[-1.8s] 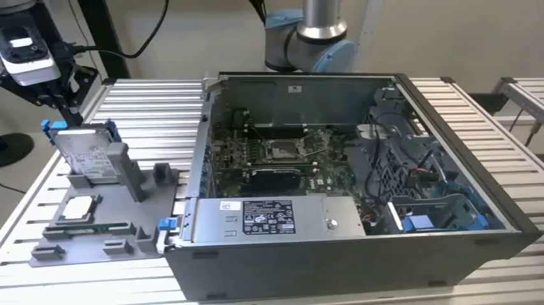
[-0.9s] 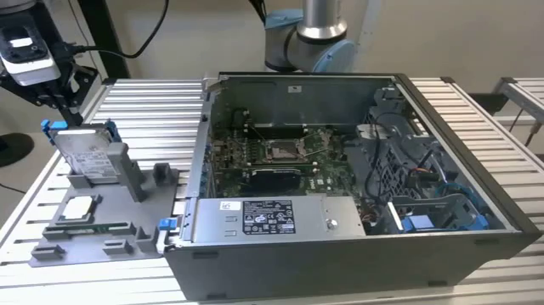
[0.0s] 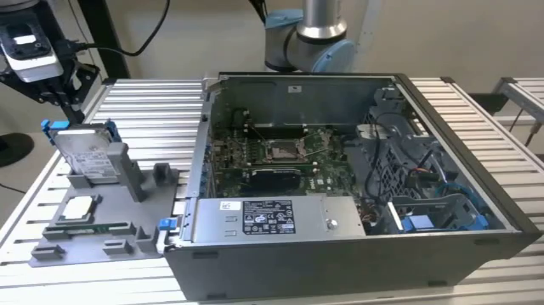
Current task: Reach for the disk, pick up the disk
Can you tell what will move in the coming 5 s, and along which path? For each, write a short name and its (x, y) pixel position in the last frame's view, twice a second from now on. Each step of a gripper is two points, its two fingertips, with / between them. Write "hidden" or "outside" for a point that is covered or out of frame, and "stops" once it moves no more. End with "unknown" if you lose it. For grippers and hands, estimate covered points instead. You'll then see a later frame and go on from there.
gripper: (80, 122)/(80, 122) (83, 115)/(83, 115) (73, 114)/(73, 114) (63, 114)/(63, 114) (57, 114)/(57, 114) stops

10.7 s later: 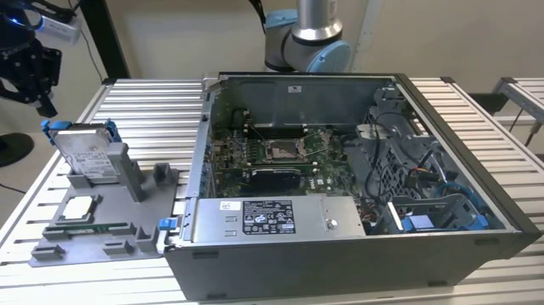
gripper: (51, 117)/(51, 117) (52, 117)/(52, 117) (52, 117)/(52, 117) (52, 117)/(52, 117) (62, 96)/(33, 127) (63, 96)/(33, 127) (64, 97)/(35, 128) (68, 101)/(40, 133) (70, 106)/(43, 137) (72, 110)/(47, 142) (74, 114)/(50, 146)

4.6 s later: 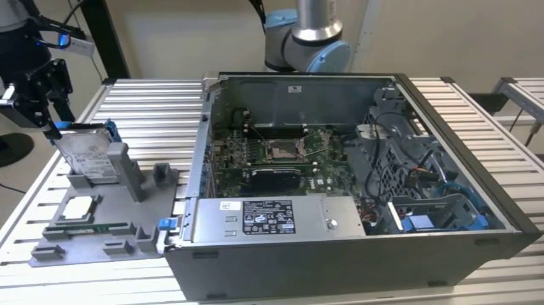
gripper: (73, 111)/(47, 142) (75, 115)/(50, 147) (76, 117)/(52, 149) (77, 118)/(53, 151) (79, 122)/(56, 155) (81, 126)/(58, 158) (83, 130)/(61, 162) (85, 133)/(64, 166) (87, 137)/(66, 169) stops

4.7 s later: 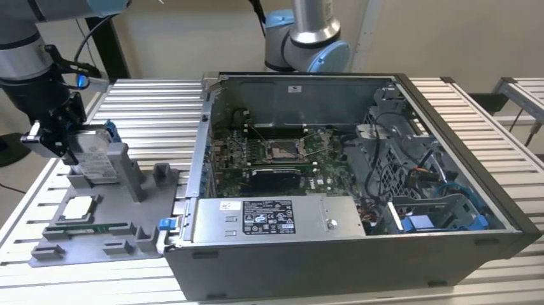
hard disk in blue caddy: (92, 154) (92, 154) (92, 154) (92, 154) (92, 154) (91, 153) (91, 152) (90, 151) (89, 148) (88, 144) (85, 140)
gripper: (87, 138)/(67, 170) (87, 137)/(66, 169) (86, 136)/(66, 169) (80, 156)/(80, 156) (80, 156)/(80, 156) (79, 156)/(79, 156) (79, 154)/(79, 154) (77, 152)/(77, 152) (75, 149)/(75, 149) (73, 145)/(73, 145) (69, 139)/(69, 139)

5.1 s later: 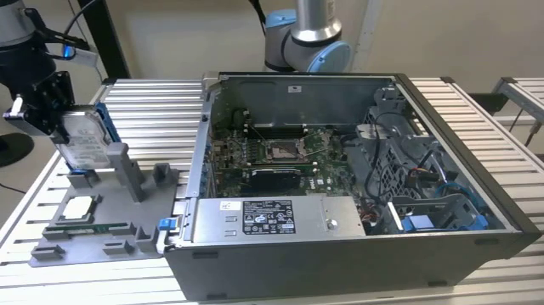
hard disk in blue caddy: (85, 139) (81, 129) (76, 119) (71, 108) (64, 95) (57, 82) (51, 68) (45, 56) (39, 44) (33, 33) (32, 30)
gripper: (68, 138)/(68, 138) (63, 130)/(63, 130) (57, 120)/(57, 120) (49, 108)/(49, 108) (42, 96)/(42, 96) (34, 84)/(34, 84) (25, 70)/(25, 70) (16, 55)/(16, 55) (6, 39)/(6, 39) outside outside

